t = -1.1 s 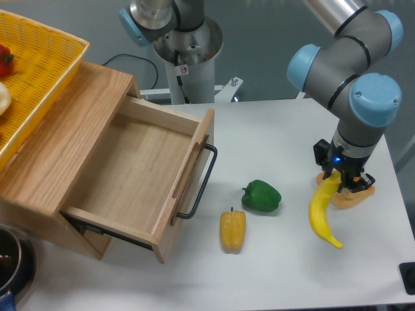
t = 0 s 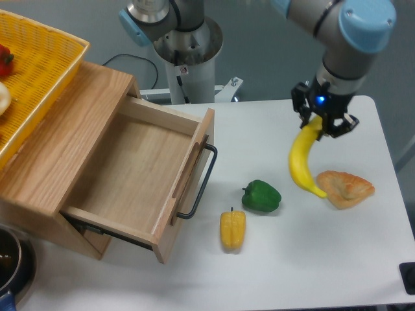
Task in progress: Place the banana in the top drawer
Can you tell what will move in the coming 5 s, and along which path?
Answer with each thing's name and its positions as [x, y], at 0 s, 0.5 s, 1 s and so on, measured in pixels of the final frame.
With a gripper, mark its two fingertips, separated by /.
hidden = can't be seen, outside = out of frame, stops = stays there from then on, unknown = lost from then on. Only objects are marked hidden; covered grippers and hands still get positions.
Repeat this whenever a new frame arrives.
yellow banana: [302, 154] [262, 137] [208, 133] [154, 133] [130, 145] [121, 161] [125, 166] [128, 170] [134, 169] stops
gripper: [319, 136]/[306, 126] [283, 112]/[268, 103] [227, 114]/[212, 105] [175, 110]/[160, 100] [153, 122]/[140, 111] [145, 141]/[132, 130] [148, 145]/[135, 135] [150, 152]/[137, 141] [152, 156]/[136, 143] [155, 156]/[133, 139] [170, 150]/[144, 132]

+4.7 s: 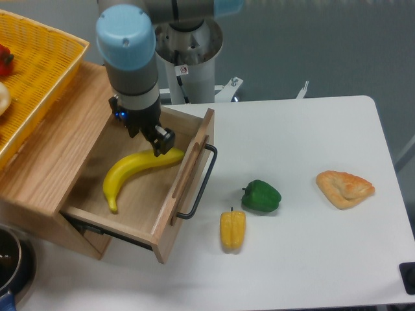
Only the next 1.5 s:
gripper: [156, 152]/[134, 135] [183, 146]/[150, 126] [220, 149]/[180, 132] [280, 174]/[242, 154]

